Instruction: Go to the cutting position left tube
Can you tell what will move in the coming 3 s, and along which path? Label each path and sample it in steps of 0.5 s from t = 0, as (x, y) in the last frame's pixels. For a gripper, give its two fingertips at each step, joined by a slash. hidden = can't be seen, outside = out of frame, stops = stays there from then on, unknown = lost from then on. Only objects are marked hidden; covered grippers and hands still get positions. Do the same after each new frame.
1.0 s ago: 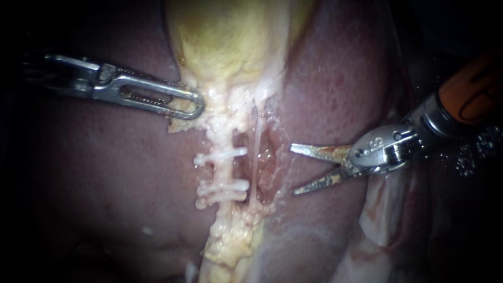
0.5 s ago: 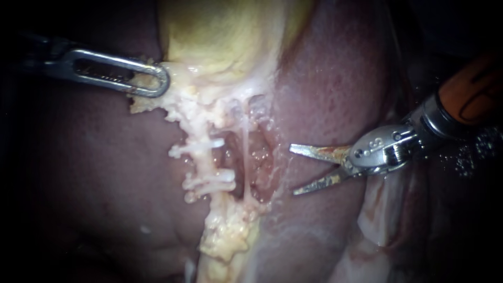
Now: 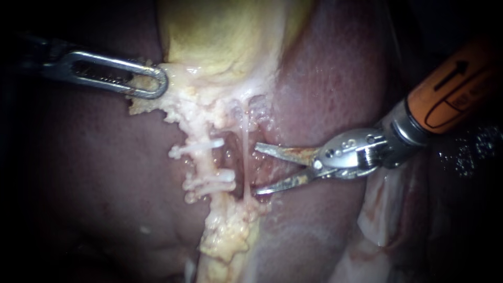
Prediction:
pale tube with white clips: (204, 159) (204, 159) (204, 159) (204, 159) (203, 160) (198, 164) (195, 167)
right gripper: (256, 146)/(255, 192) (231, 146)/(232, 188) (219, 150)/(217, 191) (207, 155)/(202, 193) (190, 158)/(185, 197) (165, 161)/(166, 202) (145, 164)/(150, 207)

